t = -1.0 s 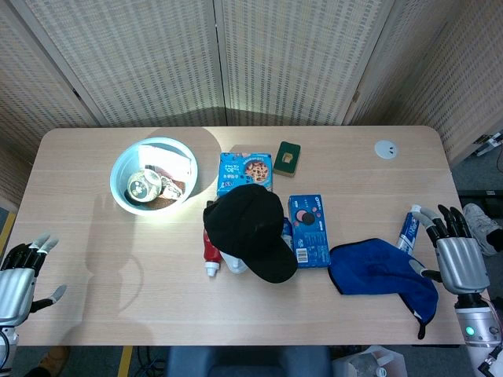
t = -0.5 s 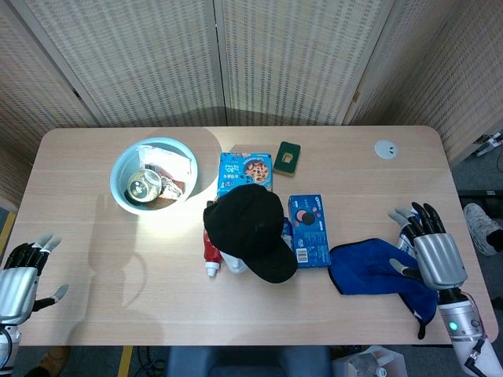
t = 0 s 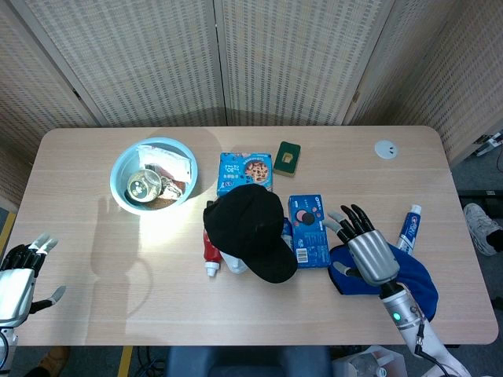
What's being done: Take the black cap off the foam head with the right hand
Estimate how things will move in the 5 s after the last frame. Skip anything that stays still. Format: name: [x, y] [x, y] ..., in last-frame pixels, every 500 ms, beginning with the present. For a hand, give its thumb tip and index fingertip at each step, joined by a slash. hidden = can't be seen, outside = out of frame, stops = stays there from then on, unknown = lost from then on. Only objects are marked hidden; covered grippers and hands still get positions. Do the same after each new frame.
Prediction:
black cap: [250, 231] [250, 231] [250, 231] [250, 231] [250, 230] [248, 225] [248, 221] [247, 212] [242, 203] [239, 194] [243, 156]
white foam head: [244, 236] [244, 236] [244, 236] [244, 236] [244, 235] [241, 231] [240, 229] [240, 224] [239, 220] [239, 218] [254, 242]
right robot hand: [334, 264]/[323, 222] [310, 268]/[300, 236] [302, 270]/[298, 249] [296, 270]/[290, 249] [292, 265]/[286, 247] [292, 256]/[287, 241] [292, 243]/[288, 230] [291, 224]/[288, 211] [285, 209]/[281, 197] [279, 196]/[276, 185] [279, 174]/[276, 163]

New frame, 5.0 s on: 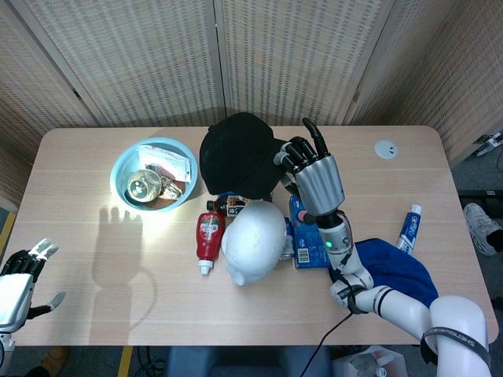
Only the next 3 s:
black cap: [243, 156] [274, 146] [267, 164] [277, 178] [287, 187] [302, 187] [314, 202]
white foam head: [254, 242] [258, 253] [247, 242] [244, 239] stops
right robot hand: [279, 174]/[276, 163] [306, 163]/[304, 153] [296, 184]/[294, 173] [306, 204]/[304, 193] [321, 219]/[311, 193] [331, 228]/[314, 185] [338, 237]/[316, 192]

